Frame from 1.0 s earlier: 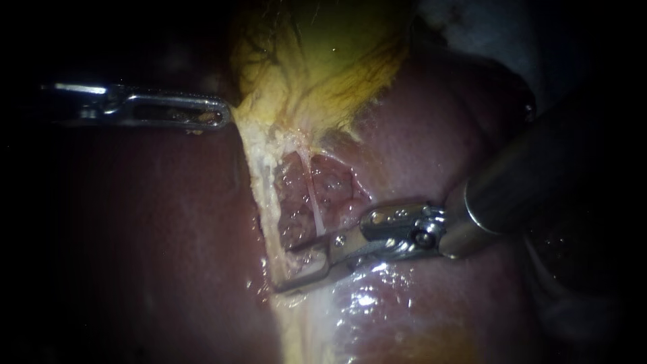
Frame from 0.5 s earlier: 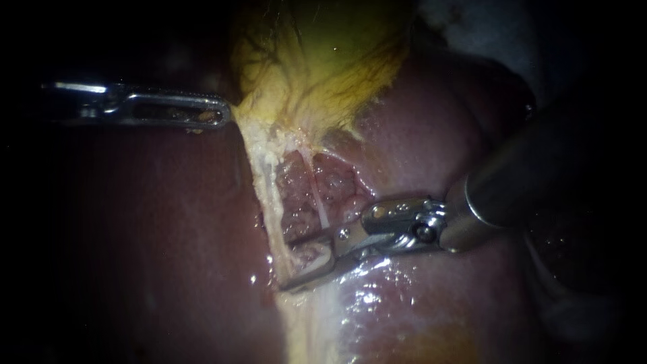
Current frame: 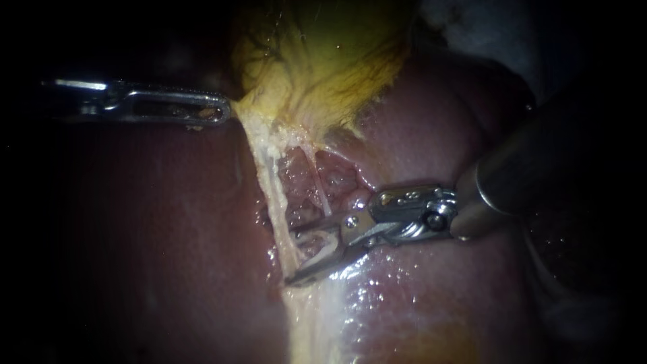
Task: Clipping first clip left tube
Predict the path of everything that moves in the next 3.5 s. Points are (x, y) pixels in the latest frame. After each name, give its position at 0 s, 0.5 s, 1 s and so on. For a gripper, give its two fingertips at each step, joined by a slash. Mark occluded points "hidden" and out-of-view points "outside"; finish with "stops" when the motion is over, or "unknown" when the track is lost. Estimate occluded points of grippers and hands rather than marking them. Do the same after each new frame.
white surgical clip: (315, 249) (320, 235) (315, 239) (308, 248) (299, 265) (291, 281) stops
right gripper: (291, 233)/(284, 282) (296, 216)/(292, 268) (288, 224)/(290, 272) (277, 239)/(285, 281) (265, 259)/(279, 301) (254, 277)/(272, 317) (252, 281)/(264, 309) (250, 285)/(256, 301)

